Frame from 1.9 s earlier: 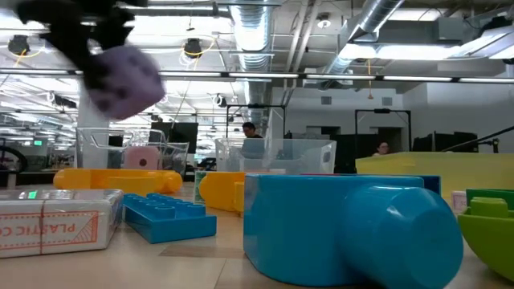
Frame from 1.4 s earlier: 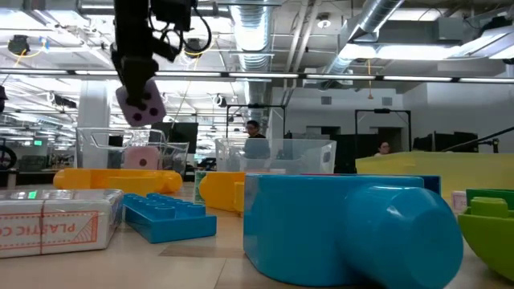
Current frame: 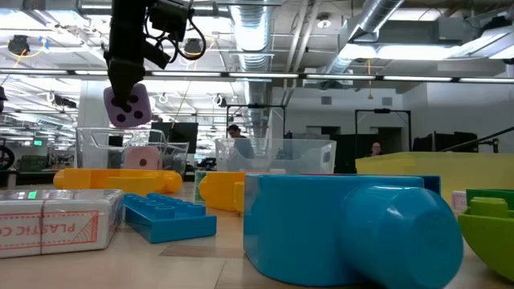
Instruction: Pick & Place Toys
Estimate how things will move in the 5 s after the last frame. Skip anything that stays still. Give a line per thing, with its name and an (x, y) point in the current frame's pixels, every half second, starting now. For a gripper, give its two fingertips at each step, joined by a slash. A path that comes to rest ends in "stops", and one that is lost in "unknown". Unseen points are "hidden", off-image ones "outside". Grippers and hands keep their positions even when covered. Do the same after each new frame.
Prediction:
purple plush die: (128, 106) (129, 106) (127, 116) (123, 163) (126, 163) stops
robot's left gripper: (118, 96)/(119, 108) (121, 99)/(125, 109) (115, 96)/(131, 100) (122, 97)/(141, 100) (126, 91)/(141, 78) (134, 60)/(134, 19) (148, 48)/(147, 4) (185, 3)/outside (202, 6)/outside (168, 99)/(126, 85) (151, 157)/(106, 161)

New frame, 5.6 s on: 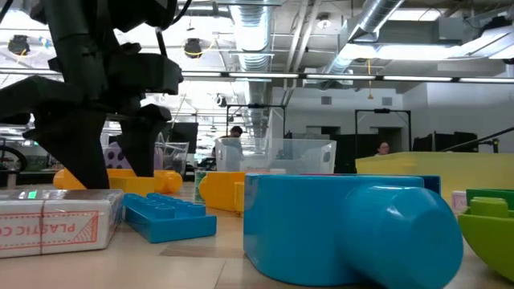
small yellow toy block: (132, 188) (134, 187) (174, 155) (265, 75) (298, 20) hidden hidden hidden hidden hidden hidden
robot's left gripper: (146, 185)/(103, 196) (142, 188)/(123, 192) (165, 177)/(156, 177) (274, 77)/(273, 59) (304, 26)/(302, 5) outside outside outside outside outside outside

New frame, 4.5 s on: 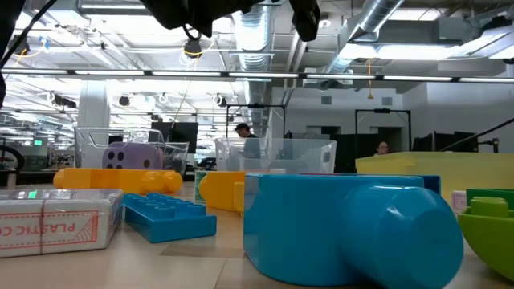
small yellow toy block: hidden hidden hidden hidden hidden hidden (391, 120) (376, 146) (378, 158) (379, 159) hidden
robot's right gripper: outside outside outside outside (385, 45)/(391, 47) (401, 102)/(408, 101) (381, 122)/(388, 121) (370, 147)/(377, 146) (372, 161)/(378, 159) stops

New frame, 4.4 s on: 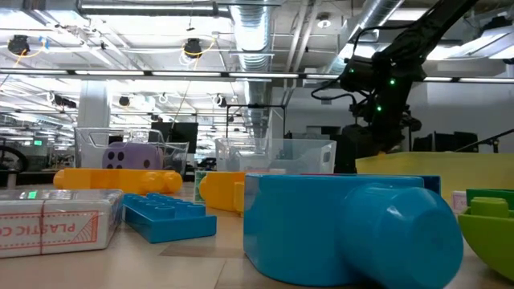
red and white playing card box: (55, 222) (55, 222) (55, 222) (55, 222) (55, 222) (55, 222) (55, 222) (55, 222) (55, 222) (55, 222) (50, 211)
robot's left gripper: outside outside outside outside outside outside outside outside outside (92, 95)/outside (42, 196)/outside
robot's right gripper: (370, 160)/(377, 159) (369, 159)/(375, 158) (366, 157)/(377, 153) (364, 135)/(375, 132) (369, 95)/(372, 96) (401, 28)/(392, 39) (408, 11)/(396, 23) (408, 11)/(397, 23) (410, 3)/(399, 17) stops

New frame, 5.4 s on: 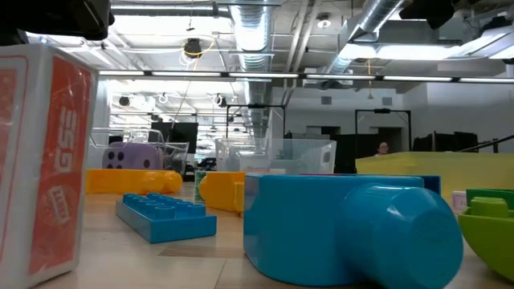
red and white playing card box: (34, 165) (32, 163) (64, 135) (127, 101) (243, 83) (247, 90) (252, 106) (257, 122) (259, 136) (255, 142) (251, 148)
robot's left gripper: (20, 215)/outside (11, 215)/outside (10, 108)/outside (75, 78)/(59, 71) (211, 77)/(211, 76) (228, 85)/(229, 83) (267, 62)/(267, 60) (256, 111)/(257, 109) (247, 125)/(247, 124) (238, 138)/(238, 138) (232, 144)/(232, 144)

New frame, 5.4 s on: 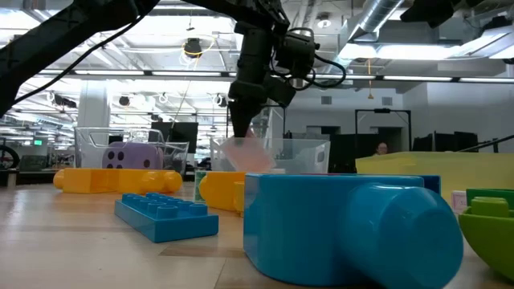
red and white playing card box: (248, 153) (254, 155) (267, 152) (287, 150) (280, 159) (278, 162) (284, 161) (284, 169) stops
robot's left gripper: (237, 146)/(236, 146) (243, 147)/(243, 147) (266, 140)/(268, 140) (277, 146)/(279, 146) (274, 138)/(276, 137) (275, 153)/(277, 152) (275, 156)/(277, 155) (274, 155)/(281, 154) (277, 131)/(281, 129) (274, 128)/(275, 128) (241, 156)/(241, 156)

